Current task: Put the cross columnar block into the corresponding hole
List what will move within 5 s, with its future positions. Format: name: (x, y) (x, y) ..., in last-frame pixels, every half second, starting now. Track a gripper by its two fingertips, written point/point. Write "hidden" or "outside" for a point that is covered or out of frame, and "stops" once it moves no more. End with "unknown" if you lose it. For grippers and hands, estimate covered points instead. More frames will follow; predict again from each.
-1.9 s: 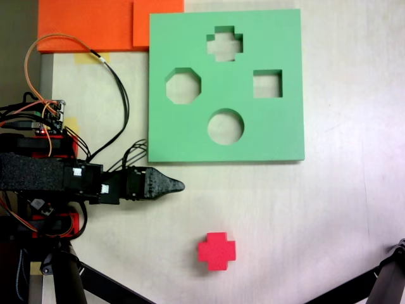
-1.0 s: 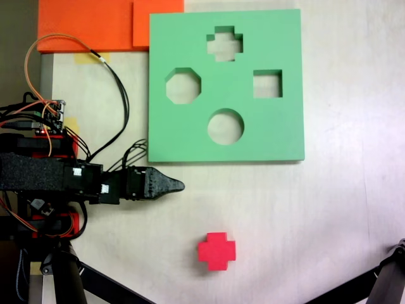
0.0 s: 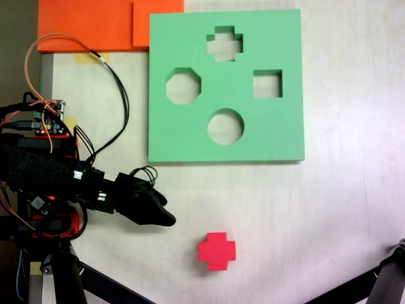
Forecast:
red cross-shaped block: (217, 251) (217, 251) (217, 251) (217, 251) (217, 251) (217, 251) (214, 247) (202, 226) (187, 146) (196, 83) (213, 46)
gripper: (176, 209)/(153, 197) (185, 214)/(163, 195) (210, 249)/(160, 200) (228, 260)/(177, 210) (232, 262)/(184, 213) (232, 262)/(192, 218) (213, 252)/(185, 218) (192, 241)/(165, 208) (187, 159)/(145, 141) (208, 90)/(165, 86) (229, 43)/(188, 45)

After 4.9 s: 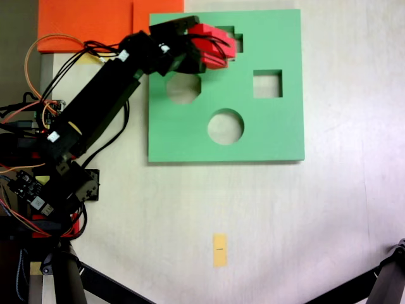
red cross-shaped block: (212, 46) (215, 43) (218, 40) (221, 38) (223, 38) stops
gripper: (226, 50)/(185, 51) (230, 44)/(189, 46) (232, 37)/(192, 40) (233, 39)/(193, 42) (239, 40)/(199, 41) (254, 43)/(214, 43) (262, 30)/(194, 35) (220, 106)/(155, 106) (223, 199)/(203, 194) (189, 197)/(164, 194) (180, 192)/(153, 190)

